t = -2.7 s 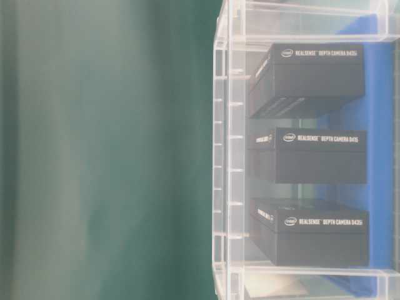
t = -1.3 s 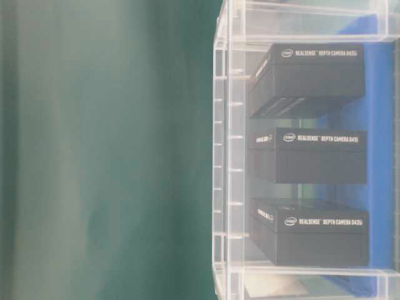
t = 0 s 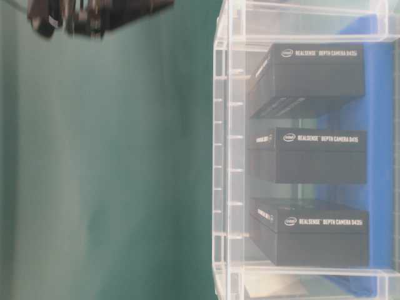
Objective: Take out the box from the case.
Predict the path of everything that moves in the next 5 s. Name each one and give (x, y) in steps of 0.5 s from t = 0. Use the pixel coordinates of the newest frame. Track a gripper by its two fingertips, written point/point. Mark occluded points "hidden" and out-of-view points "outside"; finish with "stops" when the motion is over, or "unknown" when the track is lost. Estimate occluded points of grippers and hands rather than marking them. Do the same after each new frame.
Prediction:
right gripper: (177, 0)/(174, 3) (177, 53)/(171, 108) (182, 110)/(174, 165) (184, 119)/(175, 175) (186, 121)/(177, 177) (191, 124)/(183, 180) (211, 128)/(206, 183) (233, 129)/(230, 185) (258, 129)/(256, 186) (279, 127)/(277, 184) (284, 125)/(283, 181)

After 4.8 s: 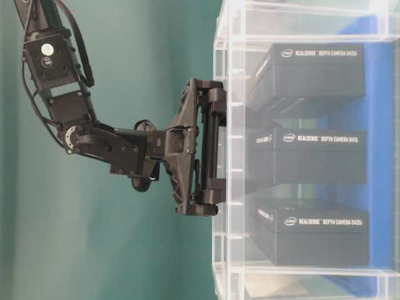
black RealSense D415 box: (310, 156) (309, 154) (258, 155) (207, 157) (192, 154) (178, 151) (164, 148) (153, 146) (142, 144) (135, 140) (144, 124)
right gripper: (284, 124)/(283, 182) (284, 127)/(283, 179) (234, 129)/(232, 181) (185, 131)/(182, 183) (167, 129)/(166, 180) (150, 127)/(150, 177) (133, 125)/(133, 174) (114, 121)/(116, 179) (94, 115)/(97, 184) (72, 103)/(74, 190) (69, 89)/(75, 188)

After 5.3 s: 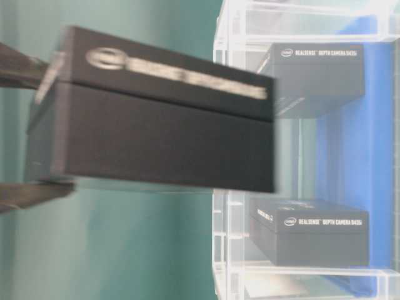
black RealSense D415 box: (150, 114) (288, 131) (365, 149) (379, 150) (382, 149) stops
right gripper: (68, 80)/(75, 187) (251, 92)/(257, 202) (375, 102)/(378, 212) (399, 100)/(399, 208) (399, 92)/(399, 206) (371, 84)/(369, 205) (220, 86)/(211, 198) outside outside outside outside

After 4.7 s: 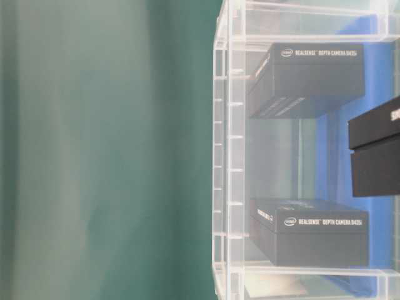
left gripper: outside outside outside outside outside (141, 275)/(145, 299) (141, 195)/(147, 253) (148, 193)/(153, 252) (156, 195)/(160, 254) (182, 198)/(184, 258) (213, 198)/(214, 254)

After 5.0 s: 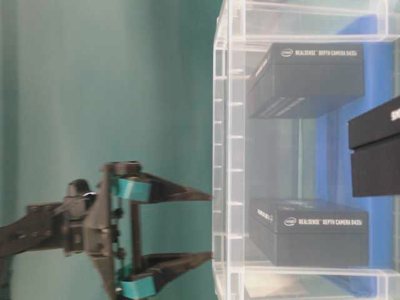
black RealSense D435i box: (309, 231) (309, 233) (309, 234) (306, 236) (287, 235) (268, 234) (188, 240) (116, 246) (115, 246) (114, 247) (112, 250)
left gripper: (212, 197)/(214, 254) (236, 200)/(237, 256) (259, 203)/(261, 258) (275, 205)/(277, 259) (262, 204)/(263, 258) (249, 203)/(250, 257) (172, 211)/(170, 266) (100, 217)/(97, 275) (99, 216)/(96, 274) (99, 217)/(96, 274) (97, 218)/(93, 278)

